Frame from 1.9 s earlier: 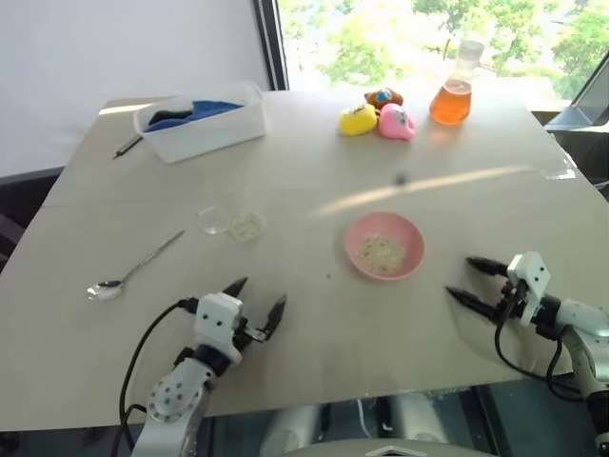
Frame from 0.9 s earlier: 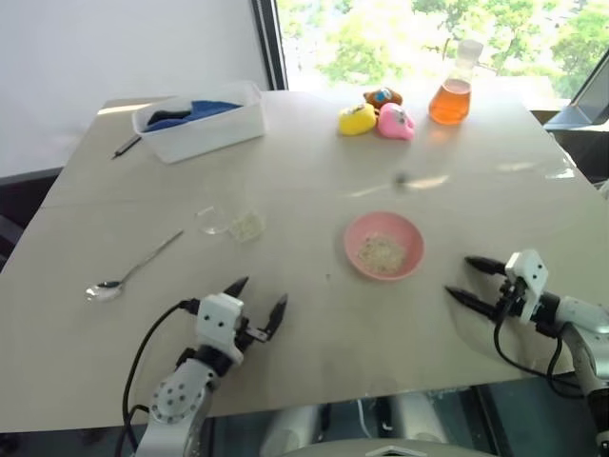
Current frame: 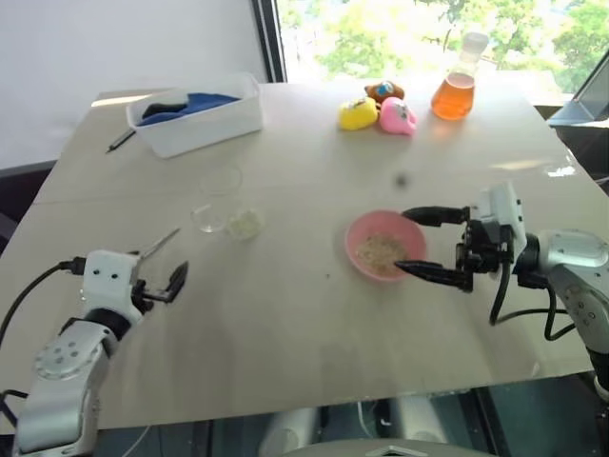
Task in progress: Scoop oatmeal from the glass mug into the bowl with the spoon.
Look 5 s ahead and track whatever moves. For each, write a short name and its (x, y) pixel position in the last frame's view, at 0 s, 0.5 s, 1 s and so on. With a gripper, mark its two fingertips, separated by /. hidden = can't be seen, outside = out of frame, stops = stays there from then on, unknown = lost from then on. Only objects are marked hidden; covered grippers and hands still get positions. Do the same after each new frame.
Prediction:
metal spoon: (130, 267) (130, 267) (133, 288) (136, 309) (192, 310) (265, 262) (291, 229) (297, 225) (304, 215) (320, 195) (345, 172)
left gripper: (139, 252)/(187, 262) (115, 281)/(139, 282) (122, 299)/(138, 300) (129, 317)/(137, 319) (187, 316)/(191, 320) (253, 271)/(257, 275) (277, 238)/(282, 242) (286, 232)/(290, 235) (279, 226)/(300, 244) (190, 229)/(245, 250) (120, 234)/(182, 248)
right gripper: (394, 264)/(401, 213) (387, 271)/(394, 221) (382, 274)/(387, 222) (376, 277)/(380, 224) (361, 279)/(365, 231) (318, 241)/(337, 215) (298, 210)/(320, 199) (302, 199)/(310, 194) (312, 187)/(317, 184) (332, 166)/(337, 164) (364, 143)/(368, 140)

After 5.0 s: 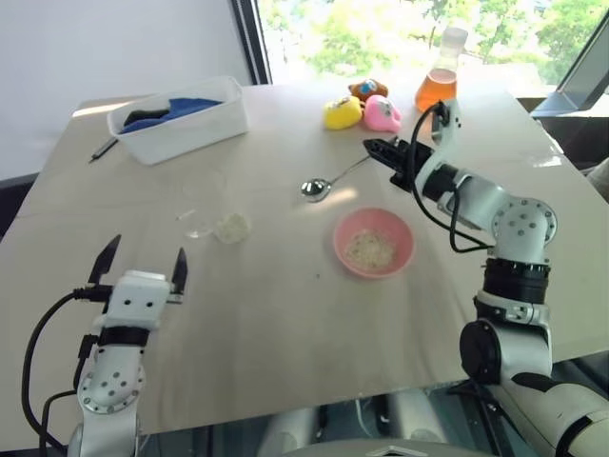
metal spoon: (345, 172) (348, 171) (347, 177) (346, 178) (344, 179) (345, 179) (348, 177) (331, 175) (309, 196) (309, 202) (316, 201)
glass mug: (227, 204) (227, 204) (227, 204) (227, 204) (227, 204) (228, 203) (231, 205) (260, 205) (291, 206) (300, 207) (306, 205)
left gripper: (120, 234)/(182, 248) (148, 220)/(202, 238) (166, 198)/(216, 215) (168, 194)/(210, 210) (170, 189)/(205, 204) (184, 188)/(199, 197) (192, 184)/(201, 187) (231, 179)/(237, 181) (273, 173)/(278, 177) (285, 169)/(290, 175) (289, 167)/(294, 172)
right gripper: (364, 143)/(368, 140) (364, 143)/(369, 140) (363, 149)/(367, 147) (360, 150)/(365, 147) (358, 151)/(363, 148) (359, 151)/(363, 149) (361, 151)/(366, 149) (338, 148)/(342, 144) (303, 172)/(307, 168) (307, 176)/(311, 171) (324, 171)/(328, 167)

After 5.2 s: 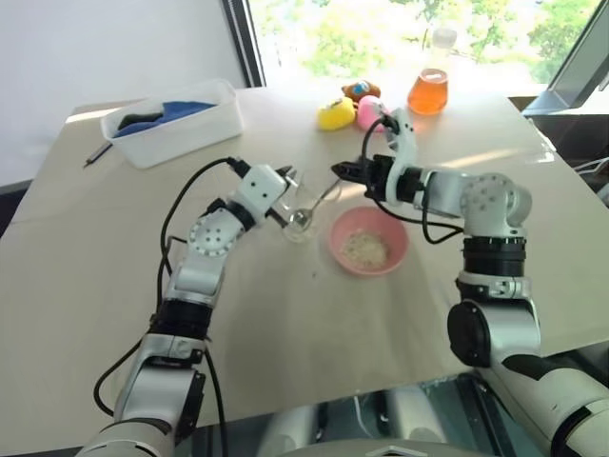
metal spoon: (319, 201) (344, 173) (359, 162) (365, 159) (378, 173) (387, 193) (390, 207) (364, 193) (337, 179) (322, 184) (319, 202)
left gripper: (291, 167)/(296, 171) (292, 171)/(297, 175) (288, 174)/(293, 178) (288, 173)/(293, 178) (287, 174)/(292, 179) (285, 175)/(289, 179) (283, 179)/(287, 183) (282, 180)/(287, 184) (282, 181)/(287, 185) (279, 183)/(287, 191) (273, 187)/(288, 205)
right gripper: (331, 169)/(335, 165) (360, 142)/(364, 139) (379, 136)/(383, 133) (387, 135)/(390, 132) (396, 147)/(400, 143) (396, 166)/(400, 162) (387, 180)/(391, 175) (363, 162)/(367, 158) (338, 144)/(343, 140) (324, 139)/(334, 131) (324, 134)/(345, 116)

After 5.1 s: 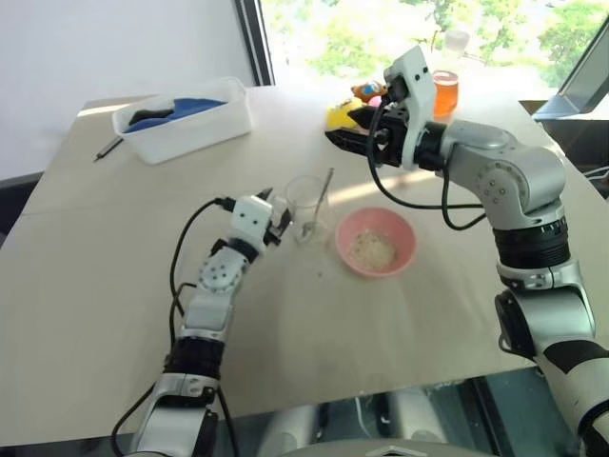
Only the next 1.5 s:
left gripper: (272, 188)/(288, 208) (271, 188)/(289, 206) (268, 201)/(292, 215) (256, 216)/(282, 230)
right gripper: (324, 133)/(347, 113) (327, 132)/(349, 113) (346, 141)/(369, 124) (416, 185)/(435, 168)

